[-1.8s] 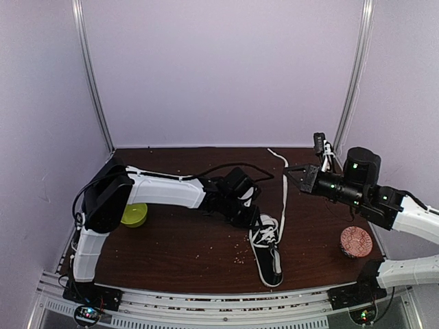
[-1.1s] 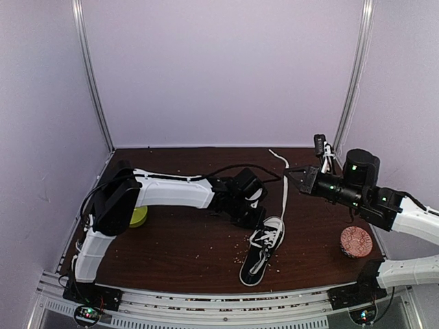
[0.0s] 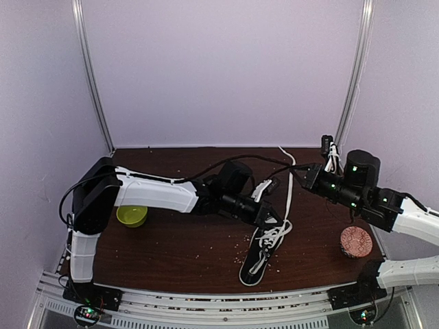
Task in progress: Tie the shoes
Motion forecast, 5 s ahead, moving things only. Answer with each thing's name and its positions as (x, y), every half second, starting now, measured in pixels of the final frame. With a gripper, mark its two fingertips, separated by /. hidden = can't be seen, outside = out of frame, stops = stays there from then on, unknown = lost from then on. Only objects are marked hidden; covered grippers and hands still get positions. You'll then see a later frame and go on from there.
left gripper: (281, 225)/(283, 223) (282, 228)/(284, 226) (284, 231)/(285, 229) (285, 233)/(286, 231) (282, 234)/(283, 232) (276, 235)/(278, 233) (270, 230)/(272, 228) (267, 223)/(268, 220) stops
right gripper: (289, 167)/(289, 170) (290, 167)/(290, 169) (291, 166)/(291, 169) (291, 165)/(291, 168) (286, 169)/(286, 172) (278, 176)/(278, 179) (272, 191)/(273, 194) (279, 218)/(279, 221) (276, 222)/(276, 225) (277, 223)/(278, 226) (282, 223)/(283, 226)

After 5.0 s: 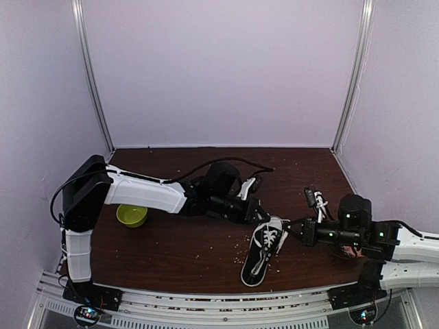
left gripper: (269, 221)/(270, 219) (268, 221)/(269, 219) (267, 221)/(268, 219) (266, 221)/(267, 219) (263, 222)/(265, 220) (260, 227)/(261, 225) (256, 233)/(259, 231) (253, 239)/(256, 237) (253, 242)/(256, 240) (247, 246)/(249, 244) (236, 252)/(237, 250)
right gripper: (283, 223)/(283, 226) (268, 226)/(268, 230) (263, 230)/(264, 234) (259, 231)/(261, 236) (256, 231)/(259, 237) (256, 229)/(259, 236) (257, 226)/(259, 236) stops

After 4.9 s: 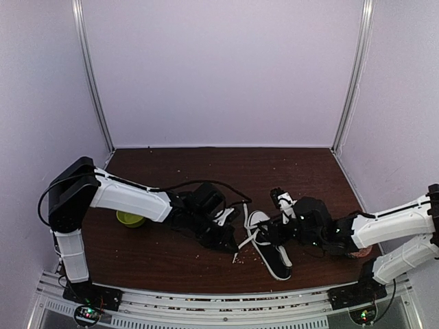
left gripper: (237, 252)/(238, 249) (233, 253)/(235, 251) (218, 266)/(220, 263) (217, 264)/(219, 262) (218, 264)/(220, 261) (219, 263)/(220, 260) (222, 249)/(223, 247) (225, 233)/(227, 231) (232, 212)/(234, 209) (241, 205)/(243, 202) (248, 214)/(251, 211)
right gripper: (257, 225)/(260, 235) (266, 226)/(270, 236) (242, 215)/(247, 223) (232, 235)/(239, 242) (232, 241)/(239, 247) (235, 242)/(239, 247) (256, 226)/(258, 230) (279, 207)/(280, 210) (264, 236)/(265, 240) (257, 244)/(261, 251) (255, 207)/(260, 215)

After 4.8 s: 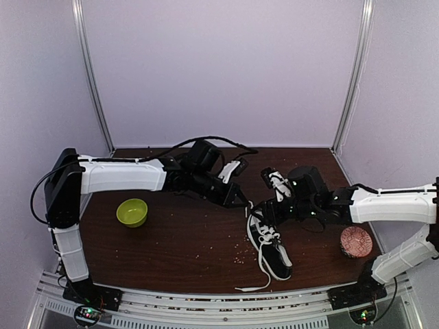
left gripper: (247, 206)/(249, 204) (251, 232)/(256, 228) (255, 254)/(261, 248) (256, 253)/(260, 249) (251, 252)/(254, 249) (245, 247)/(248, 243) (247, 237)/(250, 234) (250, 230)/(252, 227) (249, 230)/(251, 227) (259, 229)/(261, 226) (261, 229)/(263, 227)
right gripper: (251, 209)/(257, 218) (264, 202)/(266, 208) (275, 196)/(275, 200) (281, 197)/(281, 200) (304, 192)/(305, 196) (326, 201)/(326, 205) (330, 211)/(330, 214) (330, 212)/(330, 216) (328, 204)/(328, 208) (301, 187)/(304, 195) (277, 195)/(286, 209)

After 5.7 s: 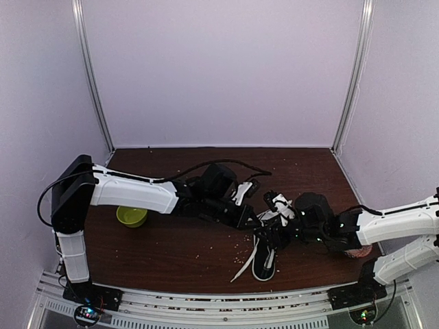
left gripper: (260, 227)/(262, 225) (261, 223)/(263, 221) (256, 221)/(260, 216) (246, 216)/(253, 211) (255, 217)/(262, 214) (261, 218)/(267, 215) (262, 217)/(265, 215) (254, 215)/(256, 213) (235, 236)/(237, 234) (254, 265)/(257, 262) (260, 256)/(266, 249)
right gripper: (254, 230)/(261, 239) (261, 230)/(264, 236) (264, 228)/(266, 233) (266, 226)/(270, 232) (268, 227)/(271, 232) (268, 227)/(271, 232) (267, 228)/(270, 232) (266, 228)/(270, 232) (266, 226)/(269, 232) stops

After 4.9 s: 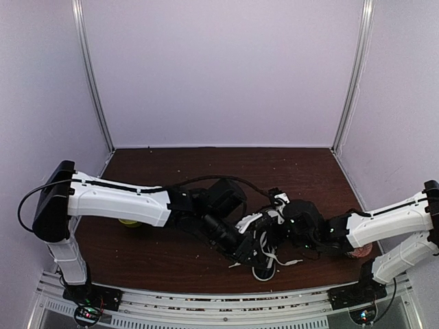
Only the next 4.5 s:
left gripper: (261, 268)/(267, 260) (257, 219)/(264, 214) (263, 222)/(268, 219) (262, 225)/(266, 221) (261, 226)/(264, 224) stops
right gripper: (263, 225)/(267, 231) (261, 225)/(265, 233) (261, 225)/(265, 233) (264, 233)/(268, 243) (269, 249)/(273, 257) (269, 252)/(273, 260) (270, 256)/(273, 261) (269, 259)/(272, 263) (268, 262)/(269, 266) (265, 262)/(266, 265)

